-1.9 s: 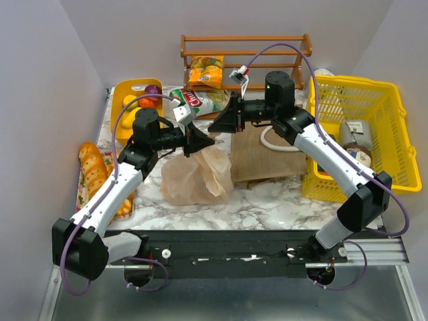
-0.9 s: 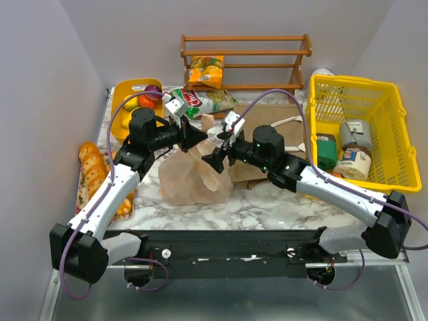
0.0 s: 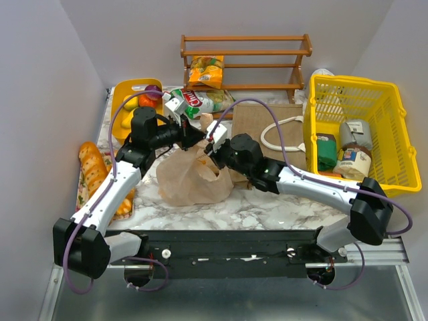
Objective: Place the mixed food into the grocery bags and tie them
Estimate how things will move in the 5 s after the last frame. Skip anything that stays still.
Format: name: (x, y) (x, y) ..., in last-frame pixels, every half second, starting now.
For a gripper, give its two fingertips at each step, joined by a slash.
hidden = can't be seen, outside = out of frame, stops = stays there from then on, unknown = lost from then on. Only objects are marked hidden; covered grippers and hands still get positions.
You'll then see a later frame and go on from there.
robot's left gripper: (206, 134)/(206, 134) (201, 129)/(212, 142) (201, 129)/(211, 145) (204, 131)/(212, 147) (205, 135)/(211, 148) (207, 144)/(207, 144) (209, 148)/(209, 148) (212, 154)/(212, 154) (210, 148)/(210, 148) (213, 152)/(213, 152) (213, 153)/(213, 153)
robot's right gripper: (205, 150)/(205, 149) (205, 148)/(205, 148) (210, 144)/(210, 144) (205, 144)/(205, 144) (198, 142)/(198, 142) (199, 144)/(199, 144) (204, 149)/(214, 132) (208, 156)/(216, 137) (216, 177)/(220, 156) (213, 143)/(219, 130) (200, 139)/(205, 132)

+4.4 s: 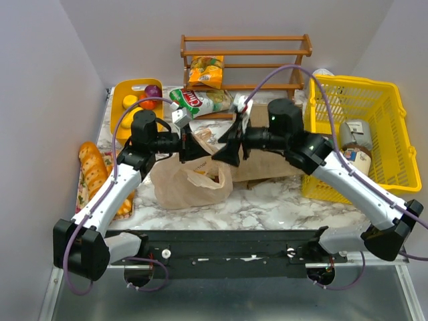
robot's left gripper: (213, 151)/(213, 151) (213, 152)/(213, 152) (213, 154)/(213, 154) (208, 145)/(213, 162) (208, 139)/(214, 154) (208, 137)/(212, 142) (207, 137)/(209, 139) (207, 141)/(207, 142) (206, 141)/(206, 141) (203, 147)/(203, 147) (190, 145)/(200, 152)
robot's right gripper: (212, 156)/(218, 141) (201, 140)/(206, 132) (201, 134)/(202, 133) (207, 131)/(207, 131) (207, 132)/(207, 132) (213, 131)/(213, 131) (207, 148)/(207, 148) (197, 158)/(197, 158) (194, 158)/(194, 158) (192, 164)/(192, 164) (204, 169)/(204, 169)

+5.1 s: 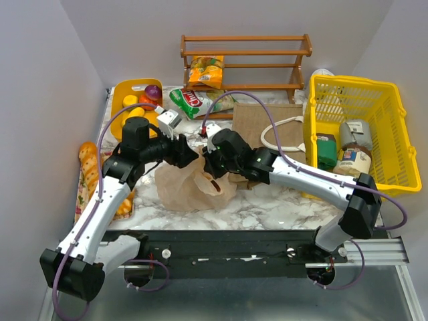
robot's left gripper: (187, 147)/(199, 155) (196, 143)/(206, 152) (210, 145)/(210, 145) (210, 137)/(210, 137) (209, 137)/(209, 137) (198, 136)/(212, 148) (203, 146)/(213, 157) (210, 158)/(212, 162) (208, 161)/(208, 161) (207, 154)/(207, 154) (208, 156)/(208, 156)
robot's right gripper: (205, 168)/(205, 168) (207, 169)/(207, 169) (208, 167)/(208, 167) (204, 160)/(204, 160) (200, 168)/(200, 168) (202, 170)/(202, 170) (202, 170)/(202, 170) (203, 171)/(203, 171) (201, 177)/(212, 163) (212, 182)/(224, 160) (211, 164)/(220, 152)

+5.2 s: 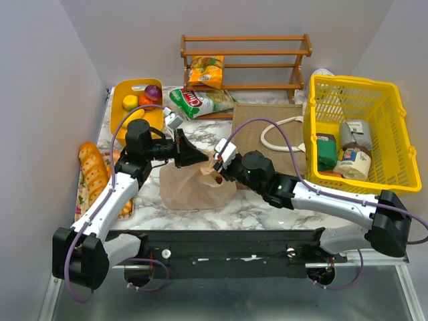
robot's left gripper: (209, 156)/(209, 156) (210, 158)/(210, 158) (211, 155)/(211, 155) (205, 154)/(205, 154) (204, 156)/(204, 156) (203, 154)/(203, 154) (203, 152)/(203, 152) (202, 154)/(202, 154) (202, 154)/(202, 154) (189, 144)/(204, 151) (176, 147)/(195, 157)
robot's right gripper: (215, 161)/(221, 154) (220, 153)/(220, 153) (218, 163)/(218, 163) (217, 167)/(223, 160) (212, 137)/(214, 135) (208, 157)/(208, 156) (204, 169)/(203, 165) (200, 172)/(198, 162) (197, 164)/(197, 163) (199, 161)/(199, 161) (203, 164)/(203, 164)

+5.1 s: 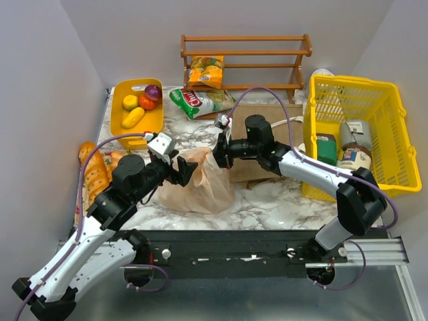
robot's left gripper: (180, 152)/(198, 163) (192, 159)/(198, 163) (192, 159)/(192, 159) (196, 159)/(196, 159) (204, 159)/(204, 159) (203, 160)/(203, 160) (195, 158)/(195, 158) (181, 161)/(181, 161) (174, 161)/(174, 161) (181, 166)/(181, 166) (182, 167)/(182, 167)
robot's right gripper: (202, 164)/(202, 164) (203, 164)/(203, 164) (208, 159)/(208, 159) (215, 158)/(215, 158) (221, 160)/(223, 158) (216, 163)/(218, 159) (220, 157)/(220, 157) (243, 144)/(243, 144) (256, 135)/(256, 135) (222, 145)/(234, 146) (219, 142)/(230, 149)

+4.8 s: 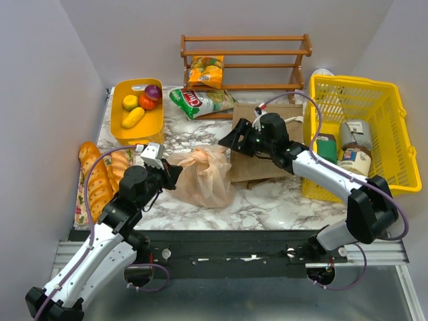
peach plastic grocery bag: (200, 177) (200, 175) (203, 160) (203, 160) (203, 158) (204, 163) (204, 165) (205, 166) (205, 167) (204, 134) (270, 82)
robot's left gripper: (182, 167)/(182, 167) (183, 167)/(183, 167) (179, 149)/(179, 149) (161, 168)/(161, 168) (158, 160)/(158, 160) (157, 168)/(157, 168) (125, 160)/(144, 150) (121, 148)/(143, 142) (122, 147)/(144, 142) (138, 128)/(161, 127) (220, 137)/(239, 141)
robot's right gripper: (220, 142)/(231, 147) (222, 144)/(222, 144) (234, 116)/(234, 116) (258, 130)/(258, 130) (262, 128)/(262, 128) (262, 130)/(262, 130) (262, 112)/(279, 111) (200, 144)/(213, 127) (200, 168)/(208, 153) (206, 124)/(206, 124) (296, 69)/(296, 69)

